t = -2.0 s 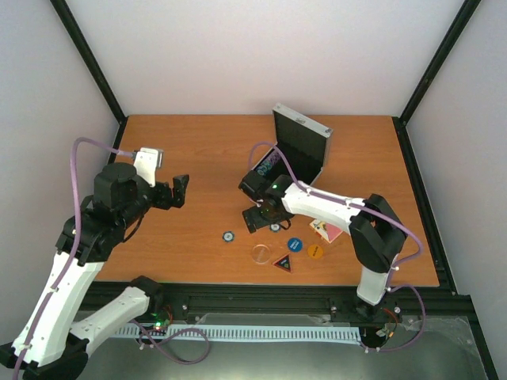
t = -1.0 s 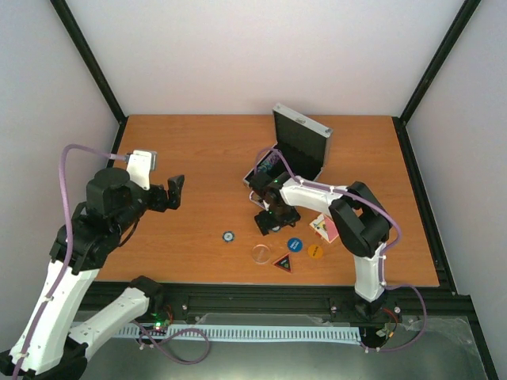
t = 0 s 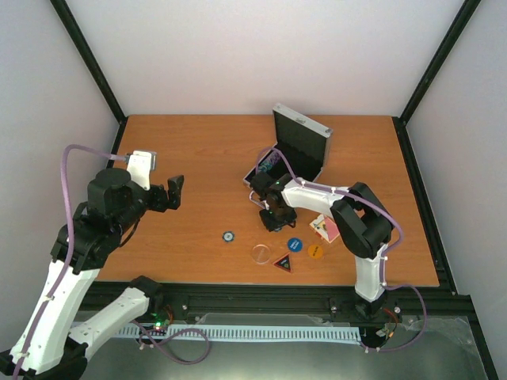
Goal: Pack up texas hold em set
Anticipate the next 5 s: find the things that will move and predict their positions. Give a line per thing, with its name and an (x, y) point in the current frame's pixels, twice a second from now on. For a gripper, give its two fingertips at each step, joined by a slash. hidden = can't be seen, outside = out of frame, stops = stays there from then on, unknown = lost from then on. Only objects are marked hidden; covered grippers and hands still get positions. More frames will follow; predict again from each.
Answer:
blue and white poker chip: (278, 226) (277, 222) (275, 215) hidden (283, 217) (283, 217) hidden hidden (273, 215) hidden (272, 221)
robot's right gripper: (271, 228)/(281, 224) (270, 224)/(280, 220) (255, 209)/(263, 206) (261, 226)/(284, 217) (269, 221)/(292, 215) (269, 217)/(291, 214) (272, 220)/(292, 217) (275, 220)/(291, 218) (277, 222)/(285, 221) (267, 226)/(282, 222) (260, 224)/(280, 218)

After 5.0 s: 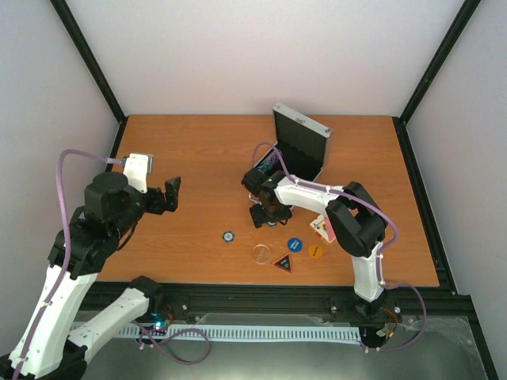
robot's right gripper: (260, 224)/(280, 218) (260, 228)/(283, 221) (266, 226)/(279, 222) (268, 226)/(277, 223) (259, 224)/(269, 220) (255, 225)/(281, 214) (258, 225)/(281, 215) (261, 226)/(280, 218) (266, 224)/(277, 220) (267, 223)/(276, 220) (260, 221)/(268, 218)

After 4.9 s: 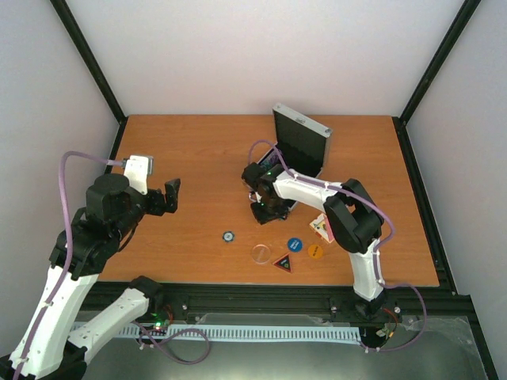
blue and white poker chip: hidden (280, 230) (280, 230) (280, 230) (283, 229) (281, 228) hidden hidden hidden hidden (338, 184)
robot's left gripper: (144, 175)/(179, 180) (144, 175)/(179, 180) (145, 176)/(180, 180) (145, 176)/(181, 180) (146, 176)/(182, 181) (146, 176)/(181, 181) (146, 176)/(181, 181) (146, 176)/(182, 181) (151, 176)/(186, 182) (154, 176)/(188, 183) (157, 177)/(190, 185)
robot's right gripper: (262, 223)/(271, 219) (256, 222)/(275, 215) (267, 233)/(289, 225) (271, 232)/(292, 226) (276, 231)/(288, 227) (276, 230)/(286, 227) (267, 219)/(274, 217) (277, 209)/(305, 204) (305, 207)/(336, 208) (331, 196)/(359, 206) (334, 173)/(358, 185)

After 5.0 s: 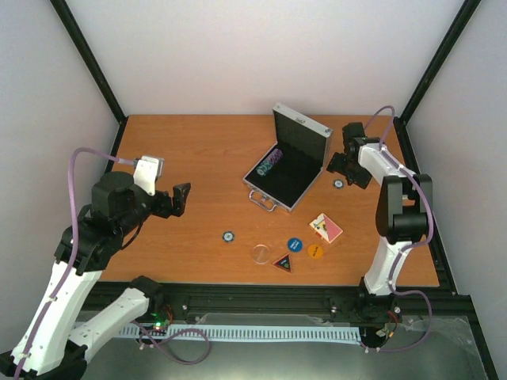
robot's right gripper: (335, 172)/(358, 185) (333, 175)/(353, 186) (334, 180)/(351, 189) (329, 181)/(346, 188) (333, 182)/(344, 187) (336, 183)/(342, 186) (335, 194)/(340, 197) (327, 182)/(347, 189) (326, 185)/(344, 190) (330, 185)/(346, 191) (333, 186)/(345, 191)

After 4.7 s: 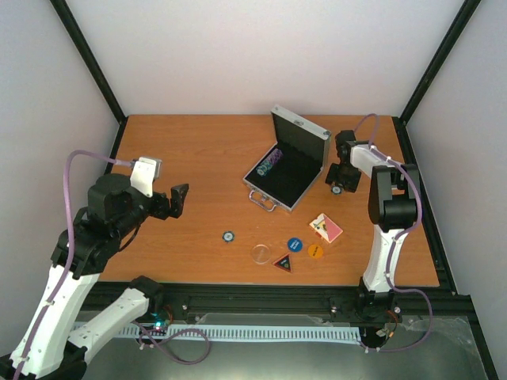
robot's left gripper: (155, 177)/(188, 185) (155, 177)/(189, 185) (155, 177)/(189, 185) (155, 177)/(188, 185) (155, 177)/(188, 185) (157, 177)/(190, 185) (157, 177)/(190, 186) (157, 177)/(190, 186) (158, 177)/(191, 186) (177, 178)/(207, 189) (178, 178)/(207, 189)

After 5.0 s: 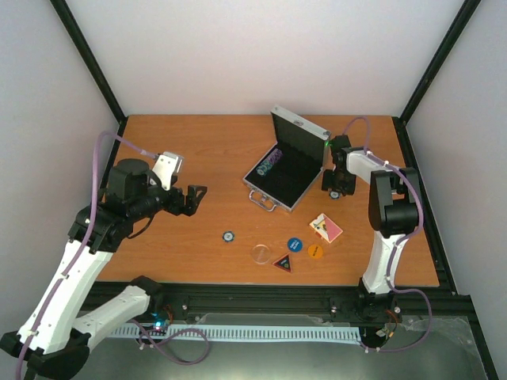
blue and white poker chip: (334, 194) (334, 194) (334, 194) (327, 199) (317, 206) (314, 207) (314, 207) hidden hidden hidden hidden
aluminium poker case: (288, 161) (288, 161) (288, 161) (286, 165) (284, 171) stops
robot's left gripper: (178, 178)/(207, 189) (177, 178)/(206, 189) (177, 178)/(206, 189) (177, 178)/(206, 189) (179, 178)/(208, 189) (183, 176)/(212, 187) (187, 183)/(214, 192) (187, 186)/(215, 192) (176, 183)/(206, 187) (171, 183)/(201, 187) (169, 184)/(200, 189)
robot's right gripper: (327, 191)/(342, 193) (328, 191)/(342, 194) (327, 193)/(342, 196) (334, 196)/(339, 196) (332, 199)/(345, 201) (330, 187)/(356, 193) (324, 180)/(351, 188) (308, 183)/(333, 188) (266, 186)/(286, 192) (255, 191)/(269, 199) (256, 188)/(267, 195)

